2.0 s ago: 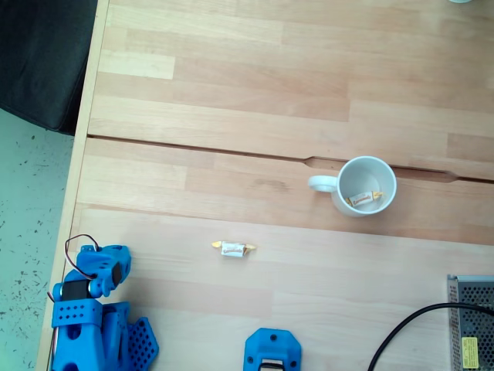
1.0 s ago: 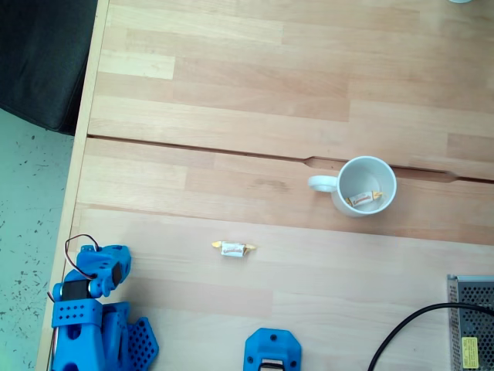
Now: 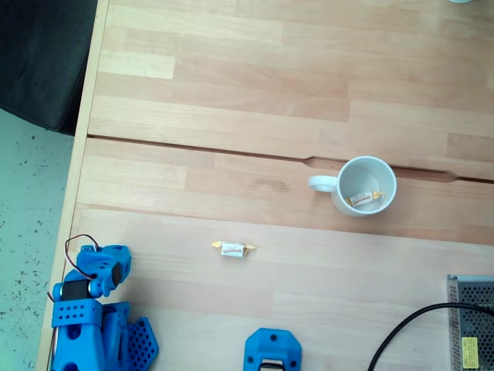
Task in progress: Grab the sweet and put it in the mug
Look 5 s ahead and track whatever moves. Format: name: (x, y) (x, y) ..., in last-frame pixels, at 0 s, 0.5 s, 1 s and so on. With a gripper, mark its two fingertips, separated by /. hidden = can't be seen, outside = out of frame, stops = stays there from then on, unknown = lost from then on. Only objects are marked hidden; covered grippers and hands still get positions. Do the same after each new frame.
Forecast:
gripper: (125, 252)/(125, 252) (125, 252)/(125, 252) (125, 252)/(125, 252) (125, 252)/(125, 252) (125, 252)/(125, 252) (125, 253)/(125, 253) (123, 247)/(123, 247) (98, 203)/(97, 203) (163, 217)/(147, 182) (208, 238)/(196, 203) (221, 265)/(211, 230)

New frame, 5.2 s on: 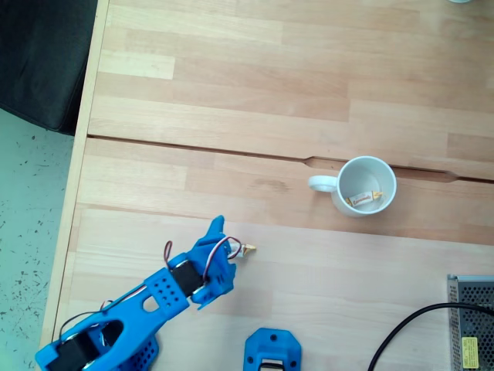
white and gold wrapped sweet: (233, 249) (233, 249) (233, 249) (233, 251) (235, 248) (246, 230) (286, 217) (333, 219) (350, 201) (370, 184) (390, 198)
gripper: (234, 261)/(225, 226) (235, 262)/(227, 228) (242, 257)/(234, 224) (244, 256)/(240, 240) (243, 257)/(242, 251) (244, 225)/(242, 219) (298, 224)/(297, 217) (354, 236)/(355, 230) (373, 219)/(372, 213) (381, 192)/(381, 186) (403, 210)/(402, 205)

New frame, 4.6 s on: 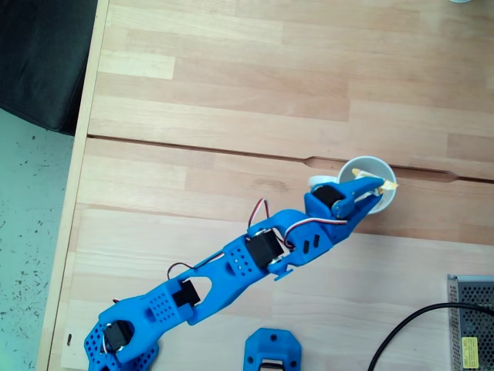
white and gold wrapped sweet: (374, 181) (394, 202) (393, 201) (375, 196) (358, 191) (347, 188) stops
gripper: (385, 189)/(384, 183) (404, 212)/(404, 206) (404, 208)/(403, 202) (394, 190)/(393, 184) (394, 189)/(392, 178) (396, 188)/(393, 175) (379, 197)/(379, 197) (357, 200)/(357, 200) (352, 203)/(352, 203) (316, 217)/(316, 217) (223, 222)/(223, 222)

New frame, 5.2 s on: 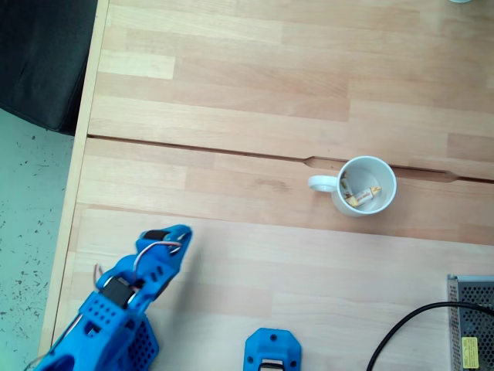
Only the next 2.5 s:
gripper: (193, 228)/(193, 228) (157, 214)/(157, 214) (148, 217)/(148, 217) (149, 250)/(149, 250) stops

